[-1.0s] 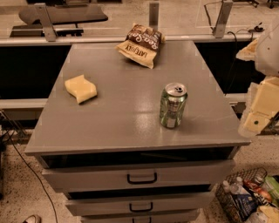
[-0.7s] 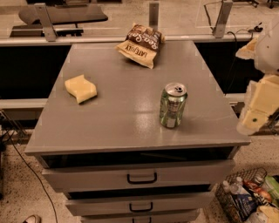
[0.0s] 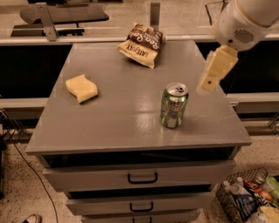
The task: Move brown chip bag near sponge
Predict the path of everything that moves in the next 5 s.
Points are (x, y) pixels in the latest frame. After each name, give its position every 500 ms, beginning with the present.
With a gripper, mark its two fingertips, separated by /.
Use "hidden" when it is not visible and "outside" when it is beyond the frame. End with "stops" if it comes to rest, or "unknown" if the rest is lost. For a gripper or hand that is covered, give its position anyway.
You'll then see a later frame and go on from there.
robot gripper: (201, 91)/(209, 30) (188, 77)/(202, 19) (172, 69)/(190, 17) (157, 63)/(177, 20) (146, 54)/(165, 21) (149, 50)/(168, 22) (151, 51)/(170, 25) (141, 52)/(161, 29) (133, 55)/(153, 32) (132, 57)/(150, 36) (133, 54)/(146, 40)

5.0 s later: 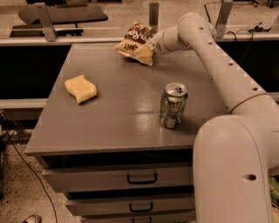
brown chip bag: (139, 44) (139, 42) (137, 40) (134, 39) (130, 37) (113, 46) (103, 59) (103, 62) (103, 64) (106, 66) (107, 68)
robot gripper: (133, 54)/(146, 40) (139, 46)/(144, 39) (139, 41)/(143, 36) (137, 37)/(141, 33) (134, 34)/(138, 29) (122, 42)/(124, 32) (113, 53)/(115, 42) (116, 57)/(116, 46) (119, 60)/(119, 48) (122, 65)/(120, 46) (129, 66)/(130, 31)

